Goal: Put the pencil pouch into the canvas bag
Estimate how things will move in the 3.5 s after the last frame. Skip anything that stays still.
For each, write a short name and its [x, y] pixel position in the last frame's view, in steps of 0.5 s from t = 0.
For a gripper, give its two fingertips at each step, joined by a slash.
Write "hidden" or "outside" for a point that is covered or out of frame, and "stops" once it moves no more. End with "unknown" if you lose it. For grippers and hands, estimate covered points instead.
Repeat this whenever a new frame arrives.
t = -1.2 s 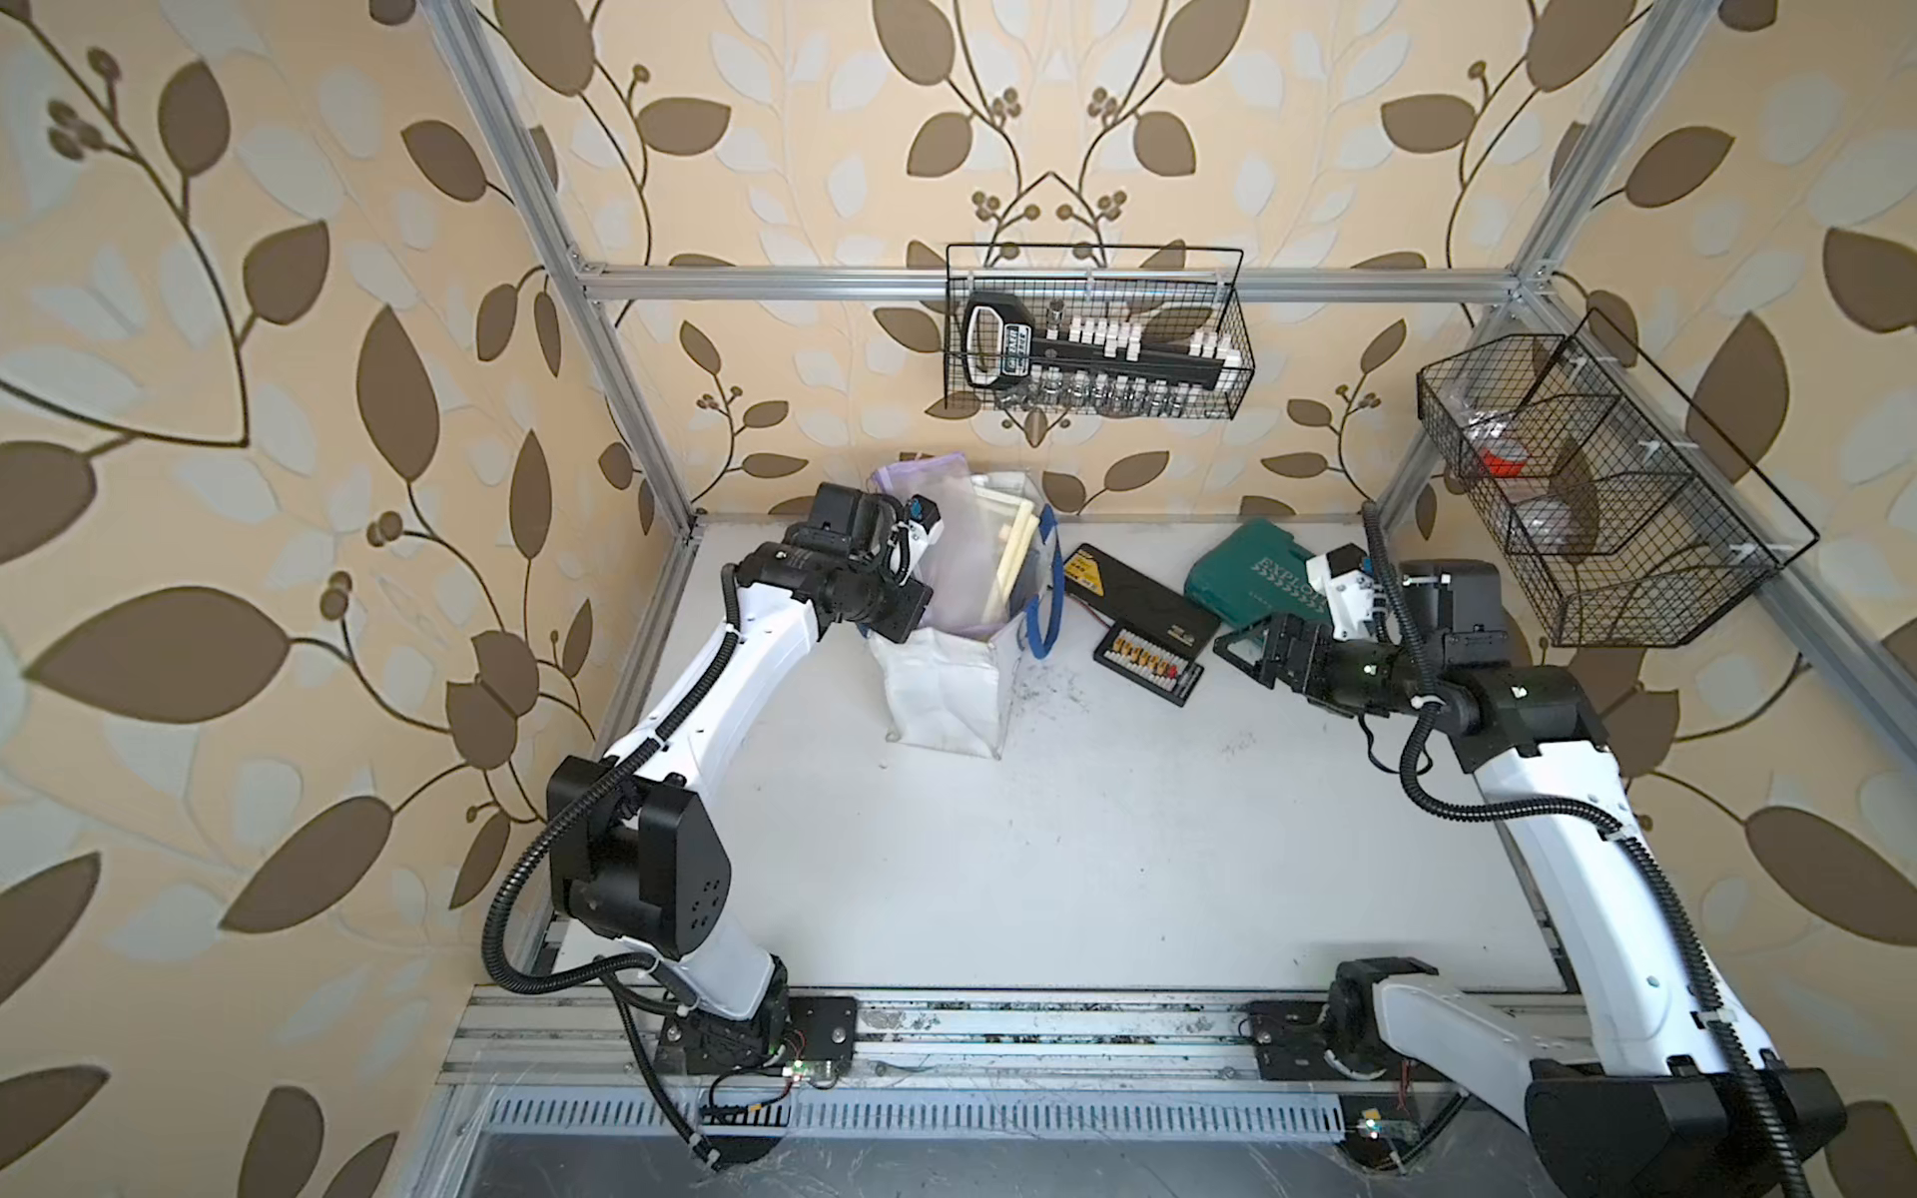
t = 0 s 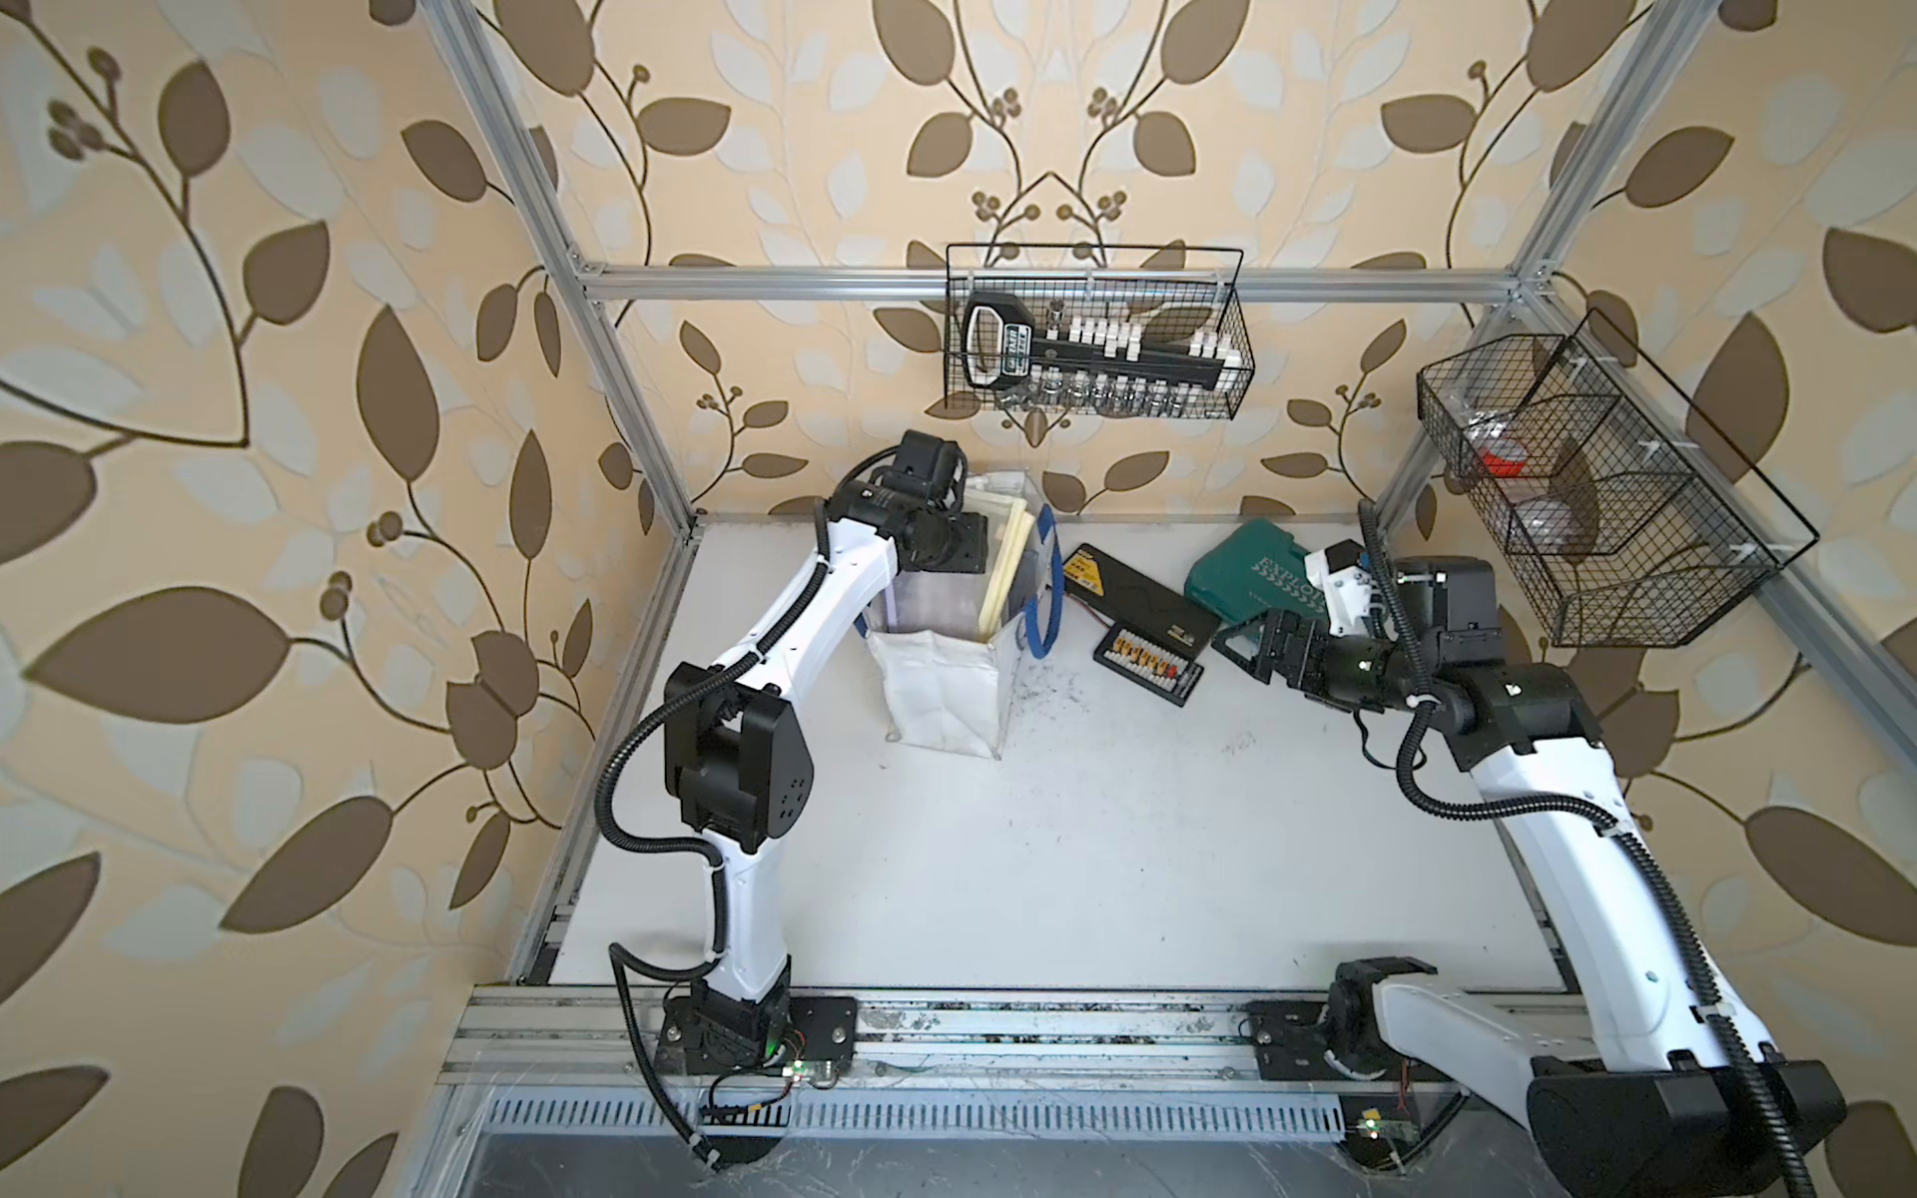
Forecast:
robot's left gripper: [943, 550]/[985, 551] [947, 589]/[982, 592] [932, 605]/[988, 612] [917, 568]/[998, 584] [802, 685]/[889, 682] [753, 702]/[834, 693] [787, 670]/[858, 667] [769, 673]/[844, 669]
robot's right gripper: [1215, 639]/[1271, 662] [1214, 631]/[1269, 653] [1212, 638]/[1268, 660] [1248, 644]/[1316, 670] [1309, 695]/[1383, 729] [1284, 737]/[1362, 750] [1260, 698]/[1332, 705] [1259, 682]/[1332, 689]

